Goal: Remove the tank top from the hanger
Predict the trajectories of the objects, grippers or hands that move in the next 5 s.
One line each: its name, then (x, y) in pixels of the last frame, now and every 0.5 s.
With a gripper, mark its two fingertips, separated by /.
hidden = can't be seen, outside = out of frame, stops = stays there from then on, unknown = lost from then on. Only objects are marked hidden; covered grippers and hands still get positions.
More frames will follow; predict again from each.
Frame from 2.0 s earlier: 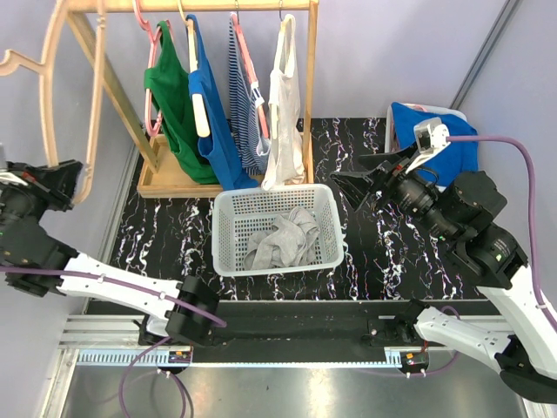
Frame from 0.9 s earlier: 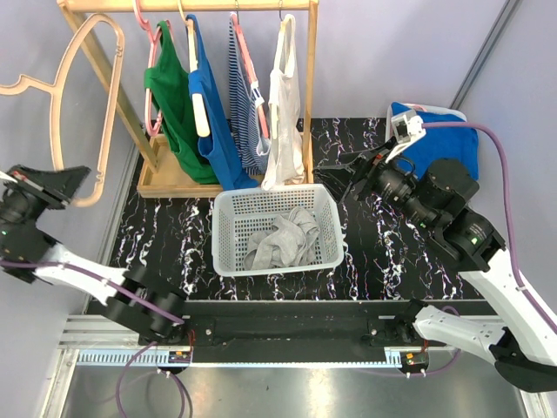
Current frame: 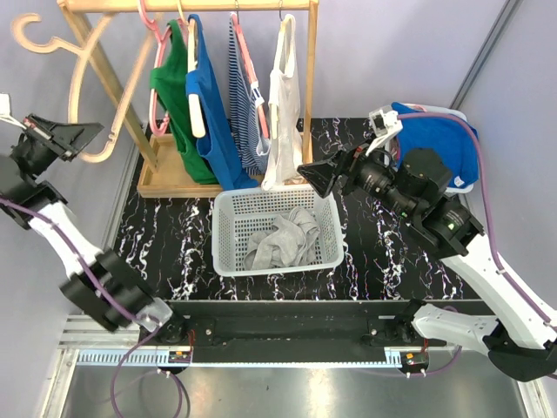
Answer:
beige hanger: (94, 70) (97, 61) (109, 64) (119, 62) stops
pink hanger: (162, 67) (162, 67) (161, 67) (160, 68) (160, 68) (160, 68) (160, 68) (160, 68) (158, 68) (159, 68) (146, 64)
green tank top: (183, 111) (183, 111) (183, 111) (183, 111) (183, 111) (183, 111) (183, 111) (183, 111) (183, 111) (182, 111) (172, 103)
robot's left gripper: (101, 122)/(101, 122) (110, 115)/(111, 114) (111, 118)/(113, 118) (111, 108)/(113, 108) (116, 117)/(125, 118) (93, 109)/(127, 114) (141, 99)/(163, 102) (137, 82)/(159, 83) (145, 87)/(167, 87) (152, 85)/(165, 85) (152, 84)/(155, 84)
robot's right gripper: (299, 167)/(323, 157) (295, 167)/(320, 157) (300, 167)/(324, 156) (302, 167)/(326, 156) (305, 167)/(328, 156) (307, 170)/(330, 159) (309, 178)/(332, 167) (302, 181)/(325, 171) (298, 180)/(321, 170) stops

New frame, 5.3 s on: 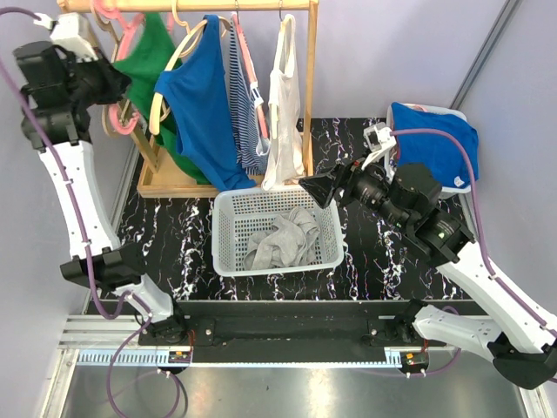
pink hanger: (132, 61) (148, 65) (170, 74) (211, 92) (234, 92) (249, 115) (250, 128) (250, 133) stops
green tank top: (163, 96) (164, 108) (177, 126) (227, 155) (243, 155) (252, 165) (253, 173) stops
blue tank top: (205, 111) (217, 112) (230, 113) (238, 111) stops
robot's left gripper: (125, 78)/(128, 78) (93, 82)/(95, 82) (126, 83)/(128, 85) (139, 88)/(142, 91) (173, 87)/(174, 90) (202, 117)/(203, 118) (206, 130)/(207, 131) stops
robot's right gripper: (301, 180)/(321, 171) (306, 181)/(326, 171) (317, 182)/(336, 171) (323, 184)/(341, 173) (340, 151)/(362, 135) (309, 137)/(333, 123) (296, 135)/(320, 124) (298, 149)/(320, 142) (295, 137)/(314, 133) (298, 132)/(317, 128) (301, 132)/(320, 129)

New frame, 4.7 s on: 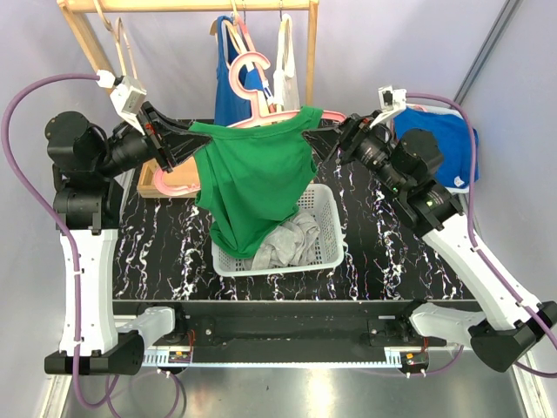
pink hanger: (251, 132) (251, 132) (250, 134) (249, 140) (247, 144) (248, 142) (249, 133) (248, 107) (260, 120) (269, 132) (275, 142)
green tank top: (253, 178) (253, 178) (253, 178) (251, 182) (256, 176) (263, 181) (259, 183) (248, 178) (246, 190) (248, 196) (251, 200)
robot's left gripper: (209, 133)/(211, 135) (209, 133)/(210, 135) (209, 133)/(210, 135) (209, 139)/(211, 140) (206, 144)/(207, 146) (204, 141)/(206, 143) (204, 134)/(205, 137) (198, 106)/(199, 108) (226, 114)/(227, 115) (246, 139)/(247, 142) (245, 136)/(247, 139)
robot's right gripper: (303, 132)/(323, 128) (300, 132)/(317, 129) (294, 130)/(307, 128) (293, 127)/(296, 127) (330, 113)/(330, 113) (364, 138)/(364, 138) (356, 159)/(356, 159) (319, 170)/(334, 171) (325, 136)/(350, 134) (282, 146)/(304, 143) (289, 171)/(303, 153)

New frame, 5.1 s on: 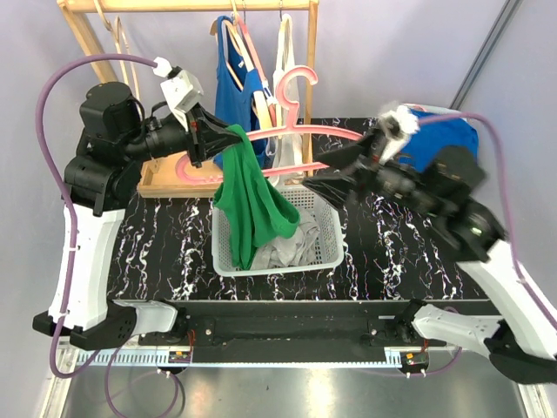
pink hanger: (277, 144) (285, 157) (289, 175) (285, 176) (285, 183) (304, 169) (316, 167) (310, 173) (306, 176) (308, 180) (309, 183)
green tank top: (252, 201) (257, 205) (257, 218) (252, 218) (252, 219) (254, 207) (260, 201) (262, 206) (262, 209) (263, 211) (263, 214)
robot's left gripper: (242, 134)/(243, 136) (252, 145)/(252, 148) (254, 162)/(254, 164) (247, 163)/(248, 166) (249, 163)/(249, 166) (237, 139)/(241, 150) (231, 141)/(233, 144) (248, 157)/(252, 166) (254, 165)/(254, 165) (248, 157)/(251, 162) (245, 163)/(256, 181)
robot's right gripper: (303, 179)/(317, 156) (316, 177)/(335, 147) (312, 177)/(328, 146) (318, 183)/(328, 158) (323, 184)/(323, 184) (331, 173)/(331, 173) (346, 174)/(346, 174) (333, 183)/(333, 183) (331, 185)/(331, 185) (334, 191)/(334, 191) (335, 192)/(335, 192)

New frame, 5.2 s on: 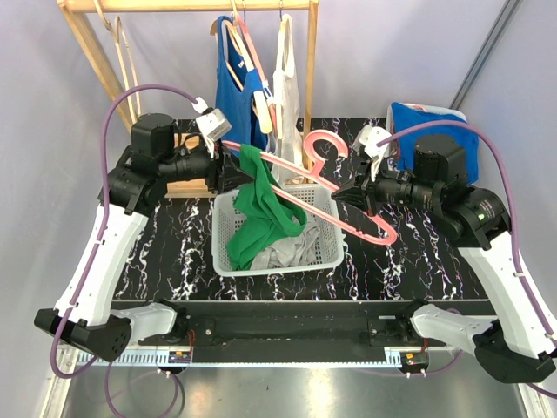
pink hanger: (308, 183) (313, 186) (319, 177) (326, 151) (332, 125) (324, 111) (301, 159) (290, 190) (292, 205) (292, 210) (287, 206)
green tank top: (263, 214) (243, 206) (235, 205) (246, 216) (256, 228) (260, 233) stops
robot's left gripper: (249, 169)/(254, 178) (243, 163)/(243, 163) (212, 145)/(212, 145) (247, 174)/(263, 191) (282, 189)/(296, 223) (246, 186)/(248, 189) (243, 163)/(265, 198) (196, 171)/(218, 213) (228, 172)/(240, 215) (241, 195)/(241, 200) (235, 202)/(236, 212)
robot's right gripper: (334, 192)/(334, 192) (333, 191)/(333, 191) (352, 200)/(352, 200) (357, 161)/(357, 161) (360, 140)/(360, 140) (345, 128)/(345, 128) (312, 151)/(312, 151) (311, 191)/(311, 191) (314, 212)/(314, 212) (317, 211)/(317, 211) (312, 203)/(312, 203)

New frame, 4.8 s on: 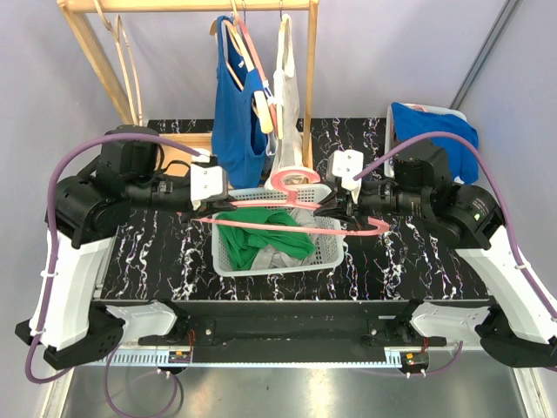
pink hanger: (289, 208) (278, 198) (248, 173) (162, 62) (156, 91) (93, 103) (71, 73) (41, 52) (228, 43) (277, 40) (209, 65)
robot's left gripper: (238, 205)/(238, 206) (237, 207)/(237, 208) (212, 182)/(213, 183) (133, 95)/(133, 96) (131, 147)/(132, 147) (111, 151)/(112, 151) (82, 130)/(83, 130) (55, 84)/(56, 83) (229, 69)/(230, 69) (262, 61)/(264, 61) (299, 219)/(300, 220)
robot's right gripper: (315, 207)/(315, 207) (307, 201)/(307, 201) (303, 170)/(315, 148) (318, 159)/(341, 129) (316, 160)/(339, 131) (324, 168)/(347, 138) (307, 183)/(327, 151) (256, 182)/(283, 150) (285, 156)/(320, 128) (307, 153)/(345, 127) (312, 155)/(351, 130)

